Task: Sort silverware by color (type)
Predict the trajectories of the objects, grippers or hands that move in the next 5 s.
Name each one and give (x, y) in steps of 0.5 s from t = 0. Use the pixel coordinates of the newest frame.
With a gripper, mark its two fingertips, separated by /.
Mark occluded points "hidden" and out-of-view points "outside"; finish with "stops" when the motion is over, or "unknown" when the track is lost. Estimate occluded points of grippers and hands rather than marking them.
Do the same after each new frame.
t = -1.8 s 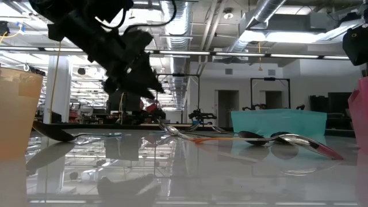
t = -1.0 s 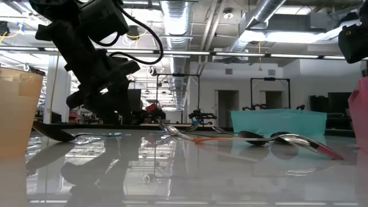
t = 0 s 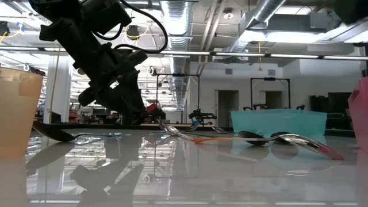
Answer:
shiny silver utensil: (175, 132) (175, 132) (175, 132) (175, 132) (176, 121) (178, 95) hidden hidden hidden hidden hidden
robot's left gripper: (133, 116)/(143, 110) (134, 114)/(144, 109) (132, 115)/(142, 110) (132, 114)/(142, 110) (131, 115)/(141, 111) (130, 115)/(140, 112) (130, 114)/(140, 111) (131, 114)/(141, 111) (121, 122)/(131, 120) (102, 116)/(107, 115) (98, 21)/(99, 8)
robot's right gripper: outside (238, 43)/(241, 49) (193, 104)/(198, 103) (184, 130)/(189, 130) (191, 138)/(192, 138) (191, 113)/(191, 114) (176, 38)/(176, 38) outside outside outside outside

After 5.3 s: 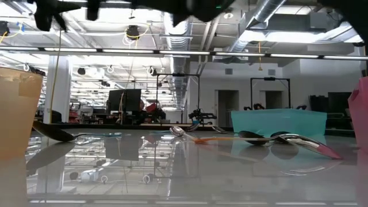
robot's left gripper: (82, 7)/outside (77, 17)/(77, 4) (77, 20)/(77, 7) (76, 21)/(77, 8) (75, 27)/(77, 15) (74, 30)/(76, 19) (74, 31)/(76, 21) (74, 37)/(77, 27) stops
robot's right gripper: outside outside outside outside outside outside (192, 33)/(192, 34) (164, 99)/(166, 99) (194, 94)/(195, 93) (219, 92)/(221, 92) (242, 111)/(235, 112)

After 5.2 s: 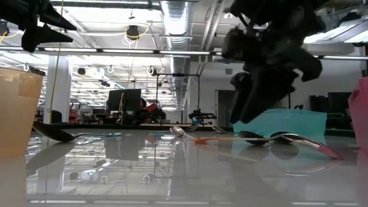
dark metal spoon: (259, 138) (262, 138) (255, 137) (246, 136) (239, 135) (238, 135) (235, 136) (231, 136) (213, 118) hidden hidden
robot's right gripper: (241, 124)/(232, 123) (261, 150)/(247, 144) (231, 139)/(226, 133) (226, 120)/(220, 118) (248, 140)/(237, 135) (241, 141)/(232, 137) (238, 145)/(231, 142) (233, 143)/(232, 142) (214, 127)/(213, 127) (150, 52)/(150, 52) outside

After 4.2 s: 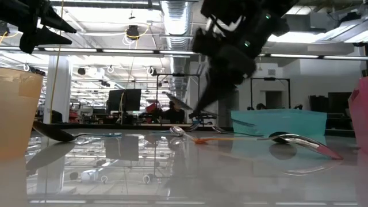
robot's left gripper: (72, 42)/(76, 33) (72, 42)/(76, 33) (71, 43)/(76, 34) (71, 43)/(76, 34) (71, 44)/(76, 35) (72, 49)/(77, 41) stops
robot's right gripper: (197, 112)/(197, 112) (139, 11)/(139, 11) outside outside outside outside outside outside (153, 50)/(153, 50) (171, 113)/(171, 112) (184, 123)/(183, 121)

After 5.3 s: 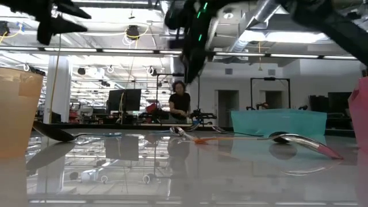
blue-handled utensil: (179, 129) (179, 129) (179, 129) (179, 129) (179, 129) (179, 113) (179, 98) (179, 85) hidden hidden (136, 3)
robot's left gripper: (87, 30)/(91, 20) (113, 41)/(119, 34) (143, 76)/(150, 70) (158, 112)/(167, 110) (163, 133)/(172, 135) (167, 142)/(168, 142) (169, 129)/(169, 129) (178, 74)/(178, 74) (184, 8)/(184, 8) outside outside
robot's right gripper: (190, 86)/(189, 86) outside outside outside outside outside outside outside outside outside outside/(178, 1)

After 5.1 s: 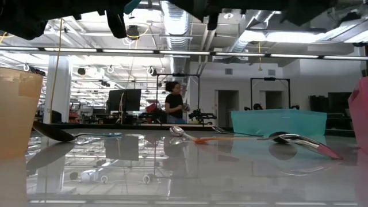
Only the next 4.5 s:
robot's left gripper: outside outside outside outside outside outside (157, 13)/outside (157, 33)/(158, 16) (157, 33)/(158, 17) (156, 38)/(158, 22)
robot's right gripper: outside/(170, 1) outside outside outside outside outside outside (208, 25)/(208, 25) (258, 66)/(258, 66) (270, 93)/(270, 93)

